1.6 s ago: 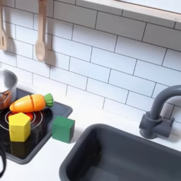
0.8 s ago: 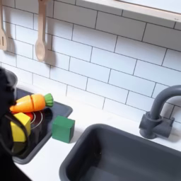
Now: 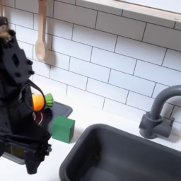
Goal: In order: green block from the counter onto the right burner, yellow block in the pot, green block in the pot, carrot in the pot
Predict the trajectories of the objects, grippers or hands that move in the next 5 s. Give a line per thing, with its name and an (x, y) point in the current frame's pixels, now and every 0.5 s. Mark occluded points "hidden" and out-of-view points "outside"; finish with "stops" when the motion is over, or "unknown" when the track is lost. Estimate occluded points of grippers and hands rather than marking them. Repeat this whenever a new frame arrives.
gripper: (15, 158) (30, 143) (47, 131) (49, 129) (49, 129) (50, 129) (61, 132) (67, 132) (60, 127) (53, 128) (53, 129)

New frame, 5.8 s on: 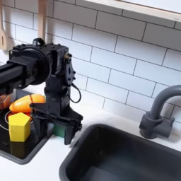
green cube block: (64, 126) (66, 125) (67, 124) (67, 123) (68, 123) (68, 123) (68, 123) (68, 123) (68, 123) (68, 123) (69, 124)
gripper: (55, 132) (57, 132) (59, 130) (57, 124) (58, 123) (56, 120) (50, 114) (45, 112) (52, 114) (60, 105) (67, 109)

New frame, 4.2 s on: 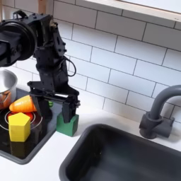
green cube block: (68, 123) (68, 124) (69, 124) (70, 125) (68, 125) (66, 126) (63, 128) (41, 124) (22, 120) (20, 119) (29, 120)
yellow pentagonal block: (20, 127) (20, 127) (20, 127) (20, 127) (20, 127) (20, 127) (20, 127) (11, 128) (2, 128) stops
gripper: (56, 111) (62, 105) (69, 114) (68, 123) (63, 128) (62, 130) (58, 133) (41, 129) (20, 120) (18, 122) (25, 122)

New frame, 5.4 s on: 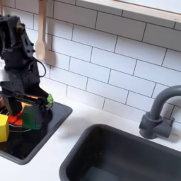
yellow pentagonal block: (2, 128) (2, 128) (2, 128) (2, 128) (2, 128) (2, 128) (1, 128) (1, 129) (1, 130) (1, 131) (2, 123)
gripper: (27, 112) (16, 104) outside outside outside outside outside outside outside outside (4, 121)

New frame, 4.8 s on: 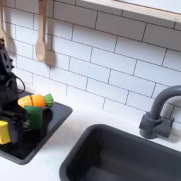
yellow pentagonal block: (3, 131) (1, 110) (0, 92) (0, 81) hidden hidden hidden hidden hidden hidden hidden
gripper: (5, 131) outside outside outside outside outside outside outside outside (13, 81) (27, 89)

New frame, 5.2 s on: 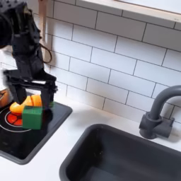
green cube block: (32, 118) (32, 118) (33, 118) (32, 118) (28, 114) (22, 100) (12, 87) (4, 82) (0, 79) (0, 75) (0, 75)
gripper: (33, 96) (34, 108) (32, 113) (29, 119) (29, 121) (25, 105) (14, 87) (4, 83) outside outside outside

